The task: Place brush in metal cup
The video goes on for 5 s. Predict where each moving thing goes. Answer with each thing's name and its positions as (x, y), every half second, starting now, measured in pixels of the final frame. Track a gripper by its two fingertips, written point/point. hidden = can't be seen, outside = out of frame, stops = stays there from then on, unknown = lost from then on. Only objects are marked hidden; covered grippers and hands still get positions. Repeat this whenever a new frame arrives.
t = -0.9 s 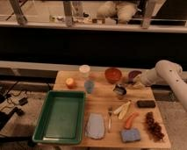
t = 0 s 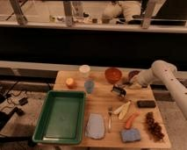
robot's right gripper: (130, 84)/(130, 83) (132, 84)/(132, 82) (134, 81)/(134, 80) (136, 82)/(136, 80) (136, 83)/(136, 81) (134, 84)/(134, 82) stops

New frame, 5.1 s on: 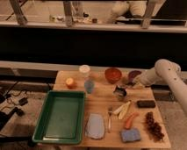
black-handled dish brush: (127, 88) (127, 89) (127, 89) (128, 90) (128, 90) (128, 90) (128, 90) (128, 90) (128, 90) (129, 92) (123, 88)
robot's right gripper: (133, 85)/(133, 83) (134, 85)/(133, 84) (133, 86)/(132, 85) (132, 87)/(132, 85) (132, 87)/(132, 85) (133, 87)/(132, 85) (133, 87)/(132, 85) (133, 89)/(132, 84) (134, 93)/(131, 80) stops

